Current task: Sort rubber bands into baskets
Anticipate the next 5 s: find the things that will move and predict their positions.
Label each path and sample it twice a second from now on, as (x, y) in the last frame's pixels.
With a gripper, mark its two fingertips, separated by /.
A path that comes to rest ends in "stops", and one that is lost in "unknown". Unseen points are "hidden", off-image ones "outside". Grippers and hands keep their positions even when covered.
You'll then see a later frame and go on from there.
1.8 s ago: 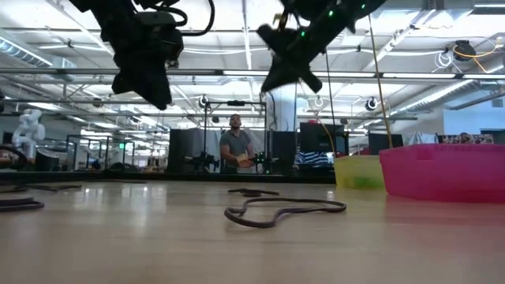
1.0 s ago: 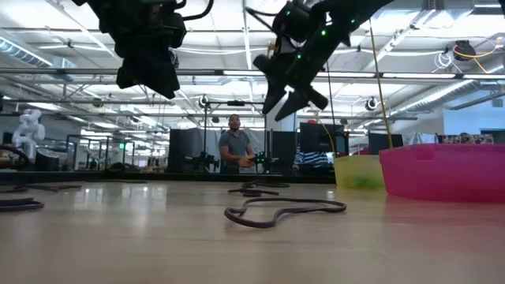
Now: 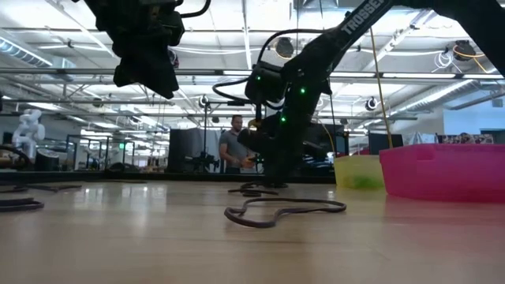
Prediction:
dark rubber band: (265, 185) (265, 185) (265, 185) (265, 185) (264, 170) (266, 151) (270, 130) (275, 109) (279, 185) (279, 185) (282, 147)
dark rubber band: (267, 185) (267, 185) (267, 185) (267, 185) (266, 171) (268, 155) (272, 137) (276, 118) (291, 186) stops
robot's right gripper: (265, 191)/(273, 191) (266, 120)/(266, 120) (260, 131)/(264, 132) (259, 196)/(274, 192) (275, 184)/(276, 184) (266, 90)/(266, 90) (266, 77)/(266, 77) (272, 86)/(276, 89) (272, 138)/(288, 141) (288, 173)/(303, 172) (294, 188)/(304, 188)

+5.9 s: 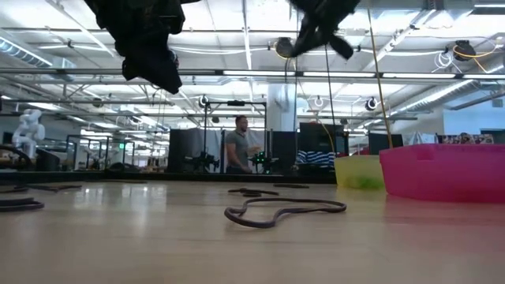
robot's left gripper: (176, 93)/(179, 86) (185, 81)/(186, 73) (184, 83)/(183, 75) (234, 63)/(237, 47) (252, 33)/(257, 14) outside outside (256, 18)/outside (235, 77)/(242, 63) (169, 139)/(171, 136) (160, 144)/(162, 143)
robot's right gripper: (289, 62)/(289, 62) outside outside outside outside outside outside outside outside (300, 52)/(307, 60) (250, 139)/(253, 140)

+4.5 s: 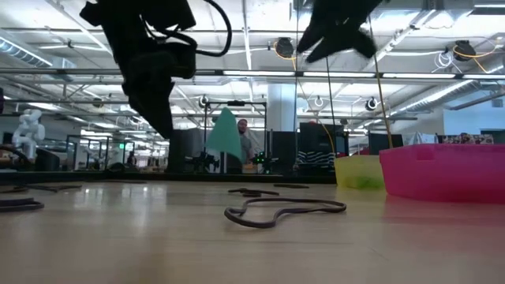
dark purple rubber band: (17, 205) (17, 205) (17, 205) (17, 205) (17, 205) (40, 207) (205, 185) hidden hidden hidden hidden
robot's left gripper: (169, 139)/(171, 136) (160, 144)/(162, 143) (141, 148)/(142, 148) (79, 168)/(76, 171) (58, 178)/(55, 182) (79, 176)/(77, 180) (94, 165)/(93, 168) (141, 159)/(146, 156) (189, 128)/(198, 118) (207, 97)/(215, 82) (171, 98)/(175, 85)
robot's right gripper: (300, 52)/(307, 60) (250, 139)/(253, 140) (209, 165)/(212, 166) (83, 134)/(89, 133) outside outside (181, 185)/(181, 185) (423, 149)/(423, 149) outside outside outside

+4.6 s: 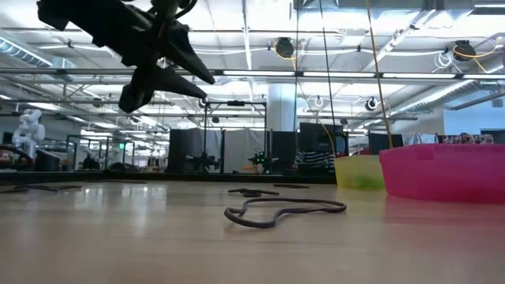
robot's left gripper: (205, 95)/(213, 81) (160, 99)/(163, 87) (126, 89)/(127, 79) (121, 89)/(123, 78) (111, 87)/(116, 75) (113, 94)/(118, 83) (124, 100)/(127, 92) (150, 112)/(153, 107) (169, 109)/(172, 103) (165, 110)/(168, 102) (159, 103)/(163, 92)
robot's right gripper: outside outside (403, 66)/(411, 84) (240, 123)/(248, 133) (224, 181)/(230, 180) (246, 204)/(247, 204) (289, 75)/(289, 75) outside outside outside outside

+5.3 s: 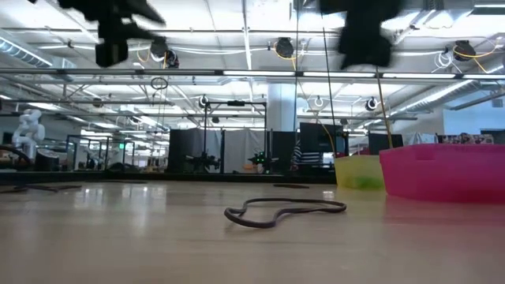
long dark rubber band: (39, 189) (39, 189) (39, 189) (39, 189) (39, 189) (39, 189) (39, 189) (39, 189) (39, 189) (44, 170) (58, 114)
robot's left gripper: (163, 43)/(165, 28) outside outside outside outside (73, 65)/(80, 50) outside (14, 160)/(1, 159) (3, 195)/outside (28, 157)/(27, 156) (106, 12)/(106, 12)
robot's right gripper: (357, 53)/(359, 69) (197, 101)/(203, 107) (137, 139)/(145, 142) (137, 169)/(144, 168) (137, 175)/(140, 174) (181, 117)/(183, 117) (182, 96)/(184, 98) (146, 65)/(149, 70) (156, 70)/(158, 74) (182, 78)/(183, 81) (152, 22)/(154, 26)

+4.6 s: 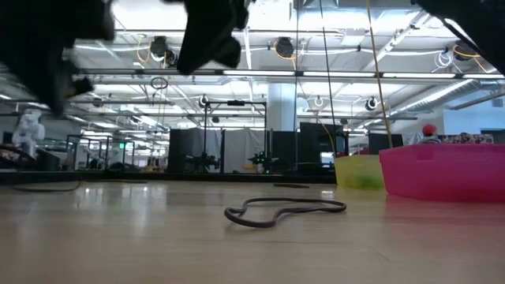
long dark rubber band: (46, 160) (61, 102) (87, 71) (129, 74) (163, 91) hidden hidden hidden hidden hidden hidden
robot's left gripper: (46, 120)/(45, 120) (108, 17)/(108, 17) (115, 1)/(115, 1) outside (142, 17)/outside (148, 36)/(138, 6) (166, 48)/(160, 23) (177, 59)/(177, 37) (174, 58)/(175, 34) (164, 57)/(164, 31) outside
robot's right gripper: (183, 72)/(183, 73) (146, 13)/(148, 20) outside/(137, 19) (150, 20)/(152, 27) (209, 55)/(209, 55) outside outside outside outside outside outside

